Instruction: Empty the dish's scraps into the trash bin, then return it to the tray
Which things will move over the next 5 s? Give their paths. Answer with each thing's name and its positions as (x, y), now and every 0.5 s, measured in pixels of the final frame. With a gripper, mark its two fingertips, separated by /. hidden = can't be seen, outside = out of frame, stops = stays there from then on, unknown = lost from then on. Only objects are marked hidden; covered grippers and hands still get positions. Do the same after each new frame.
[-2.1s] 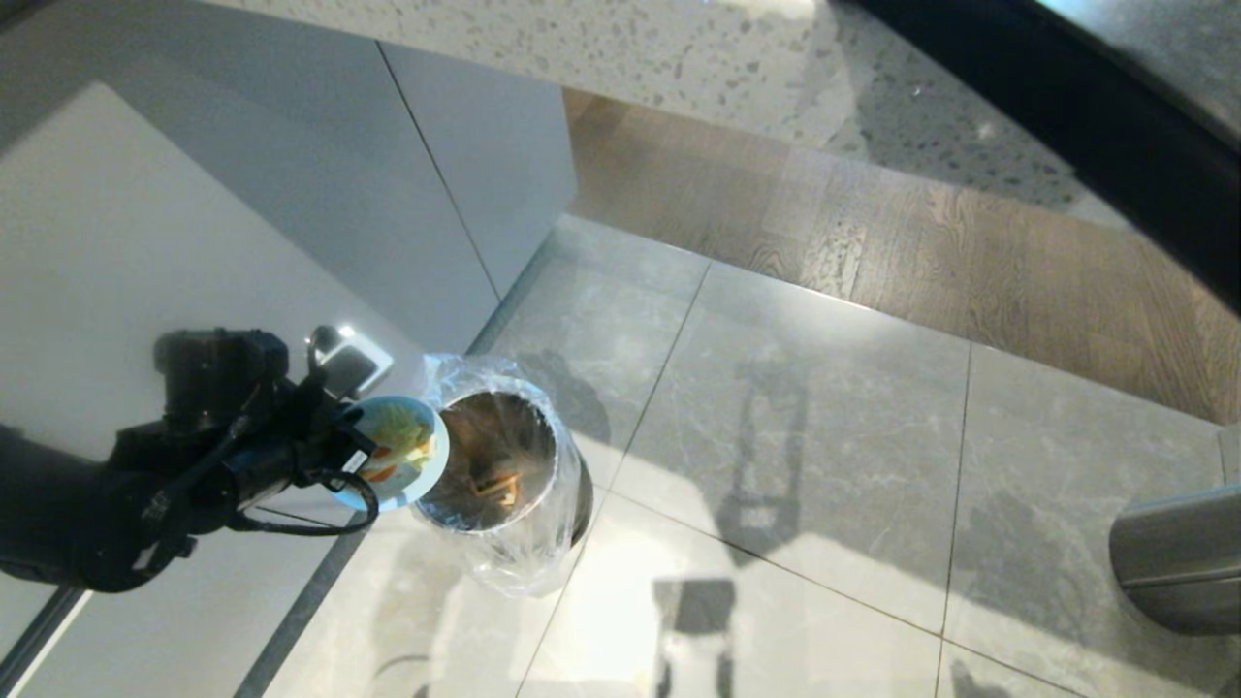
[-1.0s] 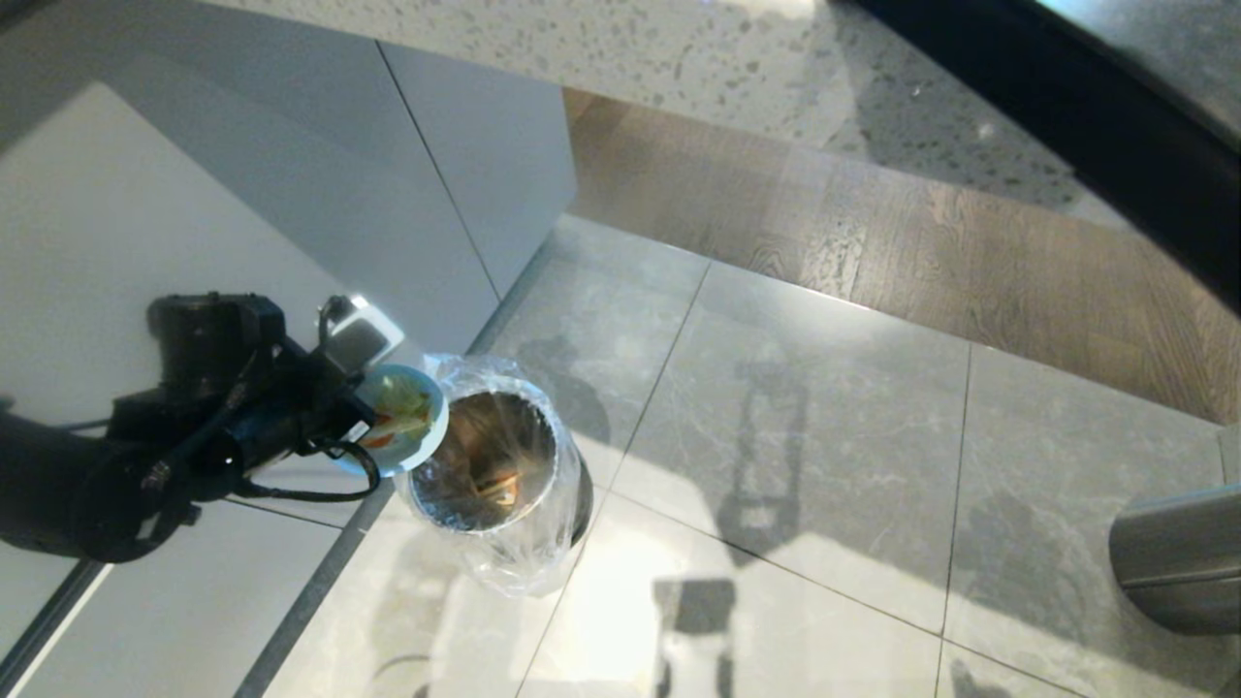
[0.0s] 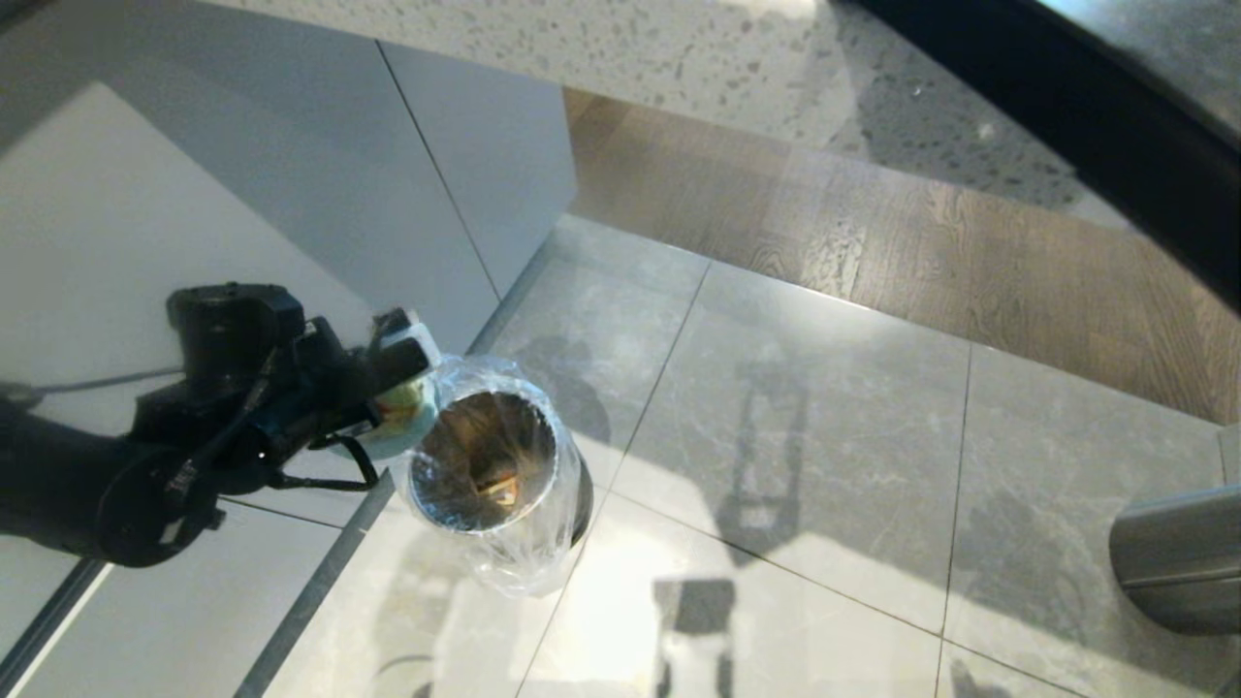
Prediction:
light blue bowl: (382, 409) (397, 415) (406, 431) (416, 450) (423, 426) (429, 408) (435, 401) (440, 396) (439, 388) (437, 383) (433, 376)
orange food scraps: (390, 421) hidden hidden hidden hidden hidden hidden hidden hidden (502, 479) (505, 479)
robot's left gripper: (368, 357)/(369, 360) (380, 366)/(381, 369) (396, 387)/(397, 390) (413, 399)/(413, 402) (437, 358)/(437, 361) (455, 347)/(454, 350) (455, 347)/(455, 350) (466, 343)/(466, 346) stops

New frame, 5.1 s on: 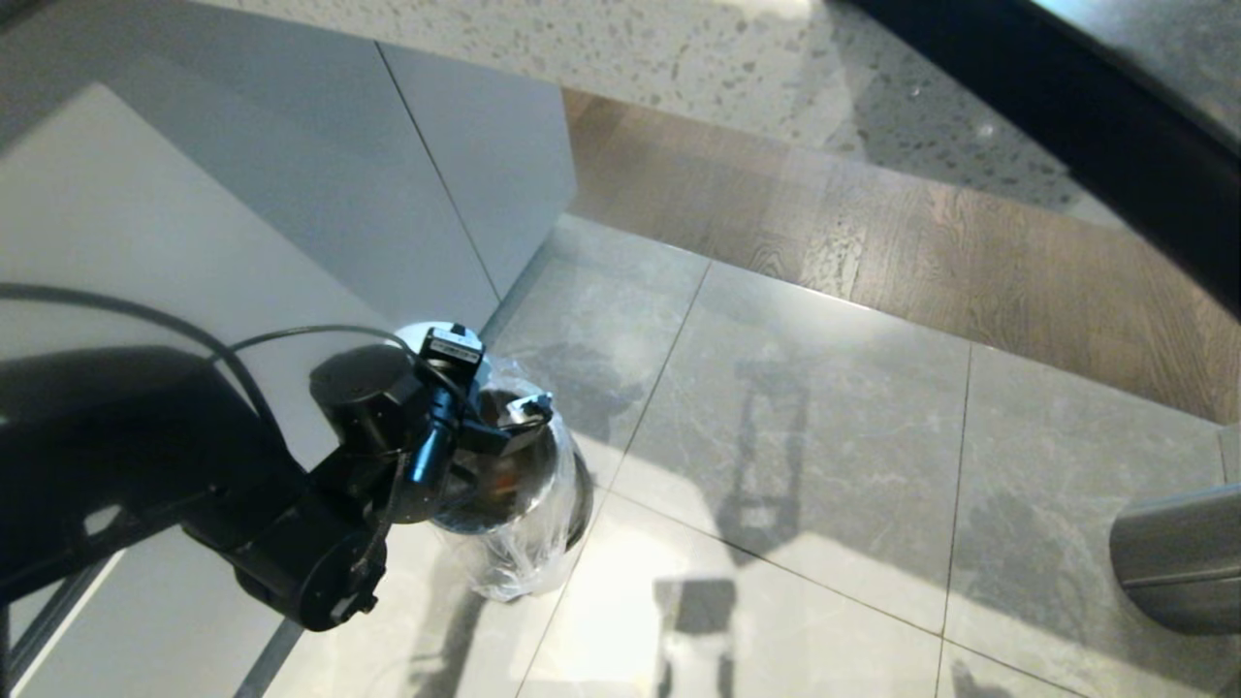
light blue bowl: (432, 374) (428, 360) (425, 356) (439, 340) (460, 316) (438, 280) (399, 242) (365, 196) (364, 169) (366, 147) (394, 231)
green lettuce scrap: hidden hidden hidden hidden hidden hidden hidden hidden (427, 207) (425, 189) (448, 269)
robot's left gripper: (463, 334)/(462, 336) (468, 320)/(467, 322) (465, 320)/(464, 323) (477, 317)/(476, 320) (508, 292)/(506, 295) (492, 254)/(490, 257) (456, 218)/(454, 221) (427, 174)/(426, 178) (438, 154)/(437, 158) (432, 112)/(431, 117) (456, 201)/(454, 205)

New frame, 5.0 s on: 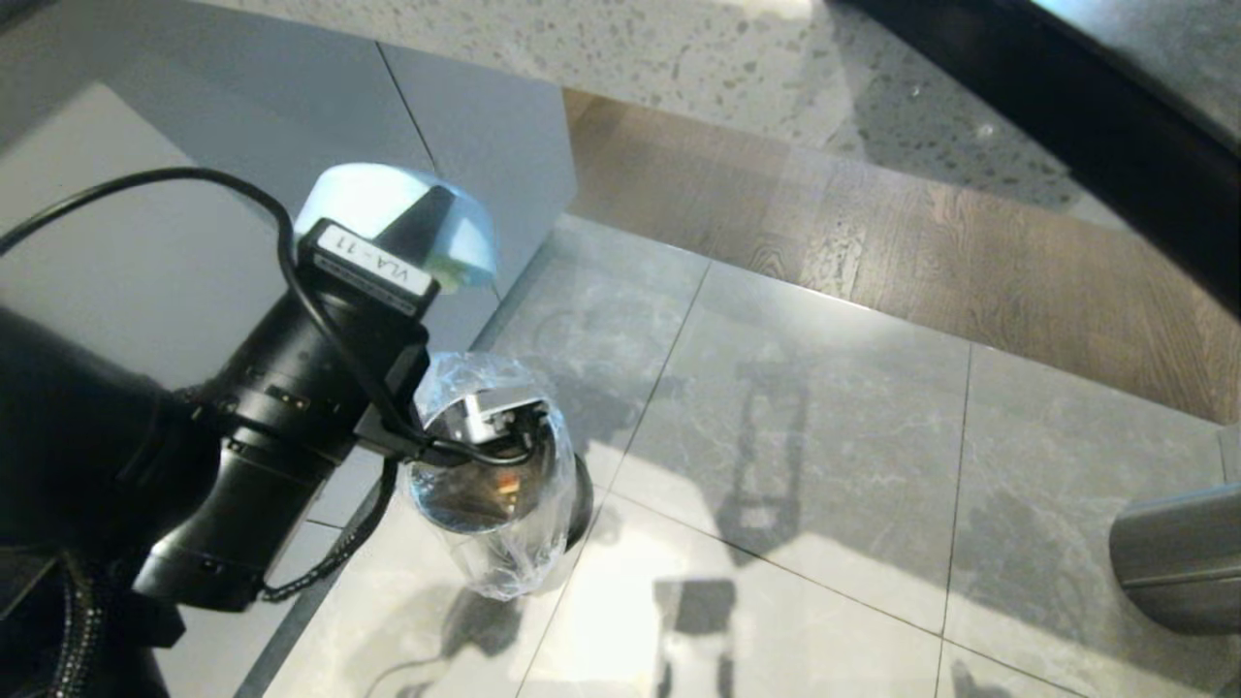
light blue bowl: (394, 231) (382, 287) (370, 343) (332, 150) (323, 103) (310, 163) (255, 285) (204, 422) (195, 535) (209, 630) (222, 687)
green lettuce scrap: (448, 269) (426, 318) (404, 366) (399, 211) hidden (609, 401) stops
robot's left gripper: (456, 201)/(454, 205) (402, 315)/(402, 319) (387, 325)/(387, 329) (372, 83)/(372, 88) (357, 20)/(358, 27) (365, 117)/(366, 122) (277, 235)/(278, 240) (168, 360)/(171, 365) (129, 520)/(134, 524) (118, 630)/(123, 633) outside

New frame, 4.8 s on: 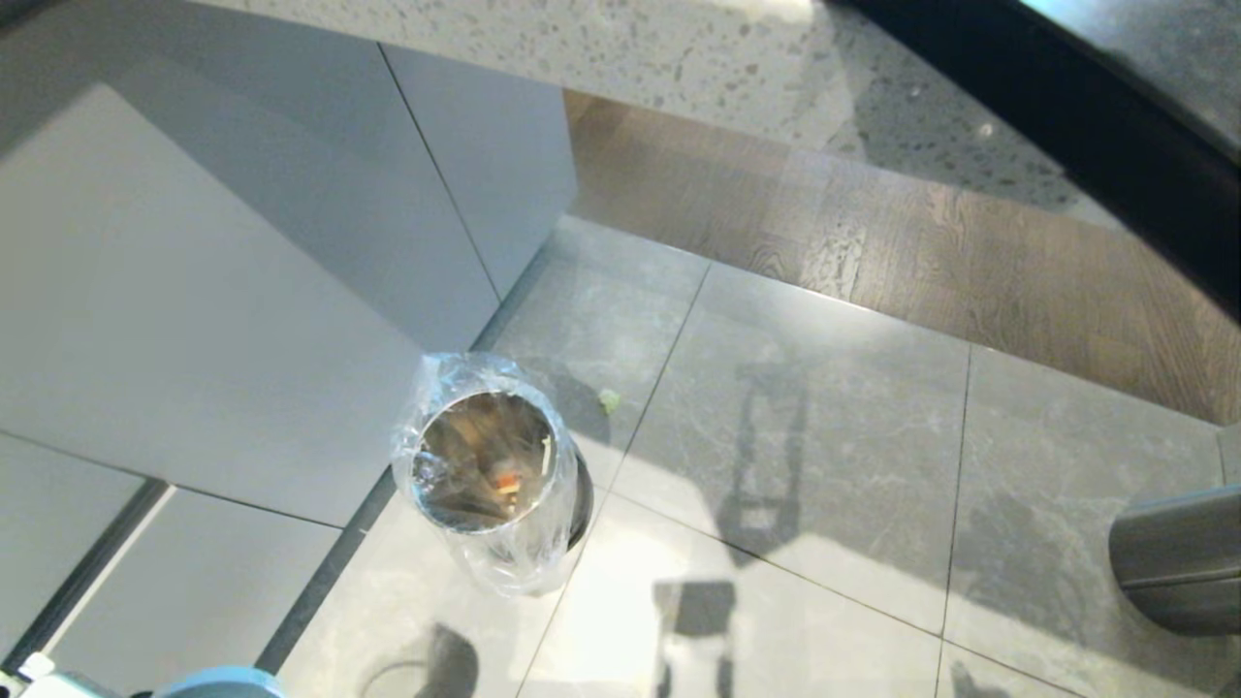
light blue bowl: (217, 686) (228, 688) (224, 692) (188, 691) (175, 690) stops

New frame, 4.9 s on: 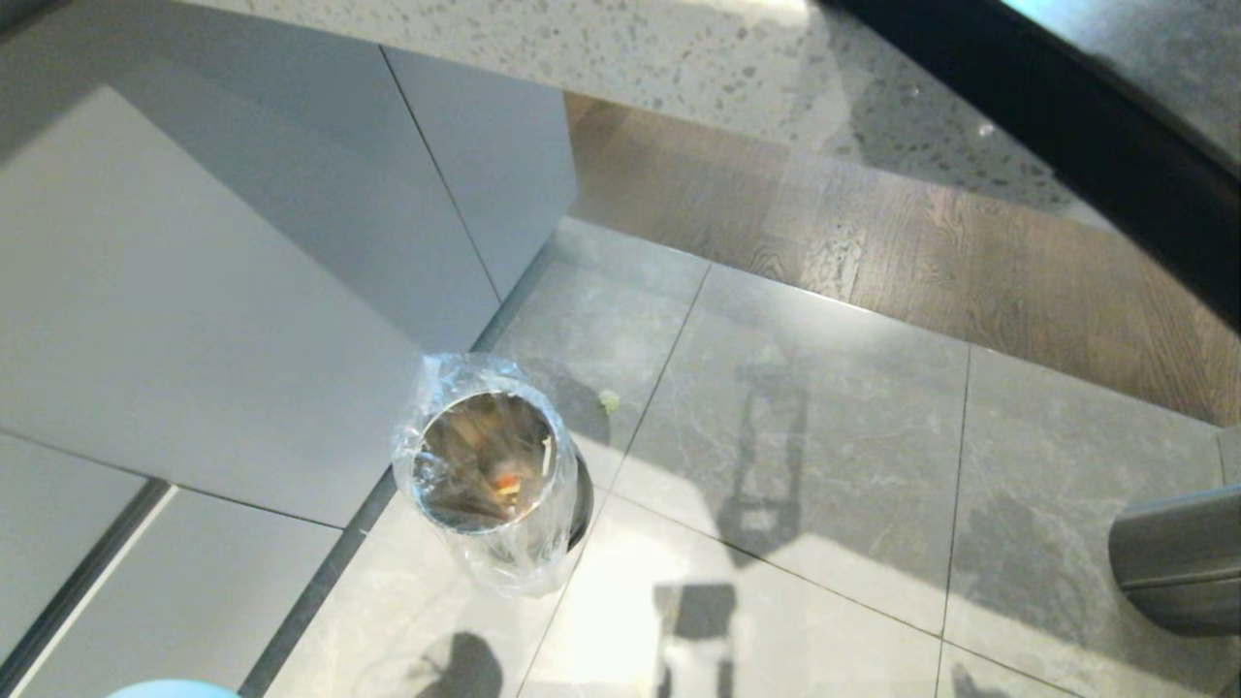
green lettuce scrap: (609, 401) (609, 401) (609, 401) (609, 401) (609, 401) (609, 401) (609, 413) (610, 440) (611, 466) (611, 491) (611, 516)
orange food scraps: (506, 479) (506, 479) (506, 479) (506, 479) (506, 479) (506, 479) (508, 491) (512, 515) (514, 538) (515, 559) (516, 580)

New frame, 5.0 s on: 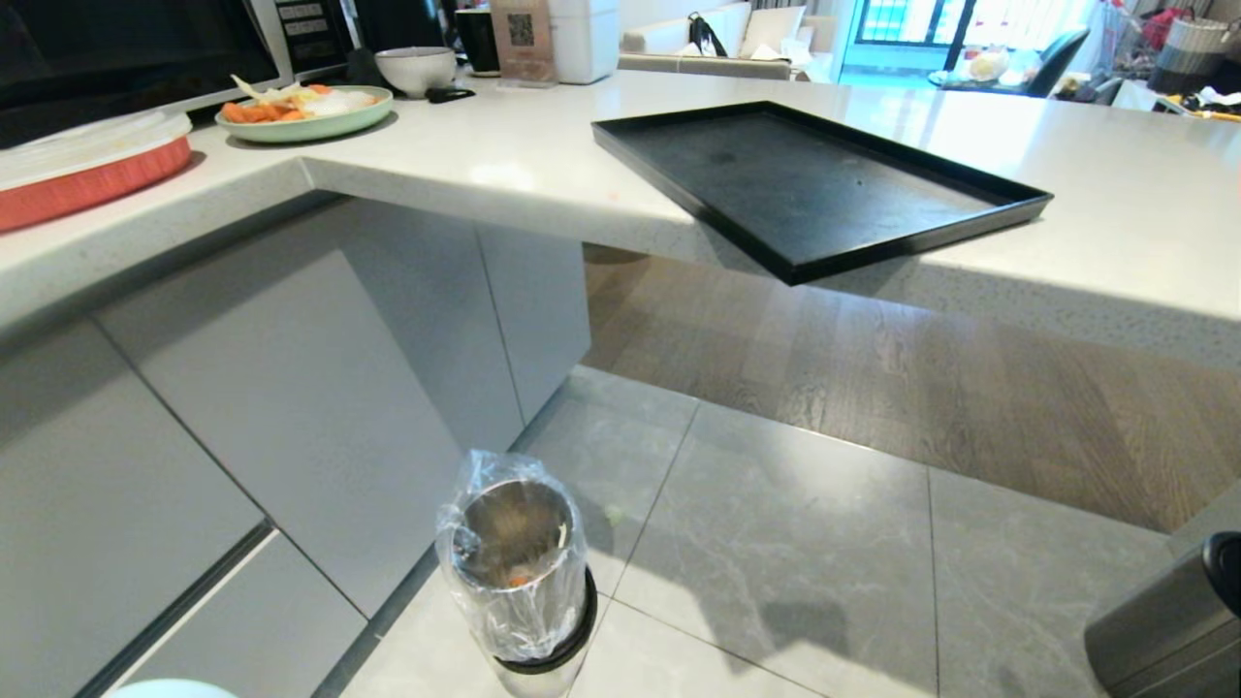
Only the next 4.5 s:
green lettuce scrap: (611, 516) (612, 518) (613, 519) (596, 521) (516, 544) (417, 582) (385, 598) (383, 599) (401, 601) (432, 601)

